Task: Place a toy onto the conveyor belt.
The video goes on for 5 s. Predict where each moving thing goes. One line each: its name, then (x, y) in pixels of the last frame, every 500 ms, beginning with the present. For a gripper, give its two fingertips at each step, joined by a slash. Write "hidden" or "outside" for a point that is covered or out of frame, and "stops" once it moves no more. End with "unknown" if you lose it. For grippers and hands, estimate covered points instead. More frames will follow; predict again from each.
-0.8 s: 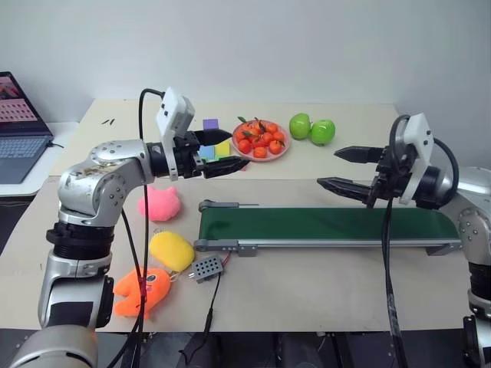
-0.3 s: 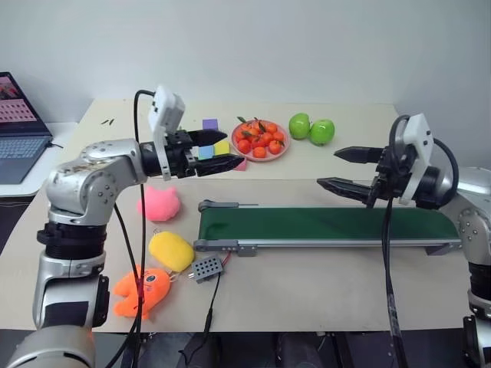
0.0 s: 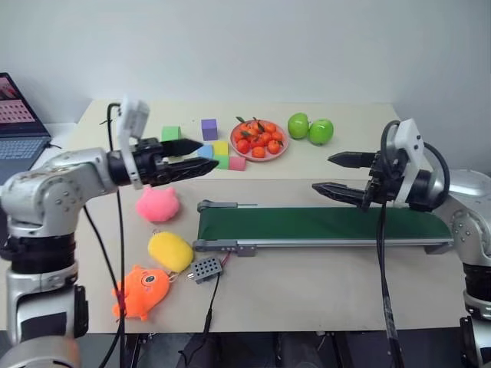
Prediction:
orange plush toy: (143, 291) (143, 291) (143, 291) (143, 291) (143, 288) (141, 251) (165, 212) (208, 204) (222, 206) (235, 212) (278, 212)
left gripper: (203, 144)/(219, 162) (165, 193)/(185, 210) (127, 242)/(150, 258) (127, 272)/(151, 294) (134, 281)/(147, 292) (131, 250)/(142, 257) (154, 211)/(164, 220) (199, 200)/(208, 210) (215, 199)/(223, 214) (220, 189)/(230, 219) (210, 169)/(224, 196)
right gripper: (328, 159)/(311, 186) (320, 165)/(306, 191) (312, 171)/(300, 196) (314, 177)/(302, 202) (320, 174)/(307, 200) (319, 174)/(305, 199) (317, 175)/(303, 201) (322, 177)/(306, 204) (329, 177)/(311, 204) (334, 175)/(314, 202) (338, 168)/(320, 198)

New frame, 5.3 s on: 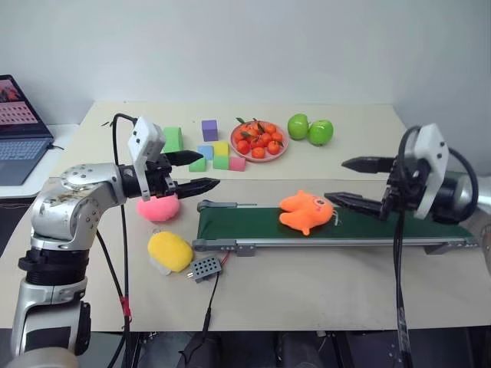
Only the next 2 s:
orange plush toy: (306, 212) (352, 212) (396, 214) (440, 215) (466, 216)
left gripper: (203, 156)/(220, 181) (209, 148)/(227, 174) (213, 142)/(233, 167) (216, 138)/(236, 161) (217, 133)/(237, 157)
right gripper: (341, 164)/(324, 195) (333, 155)/(317, 186) stops

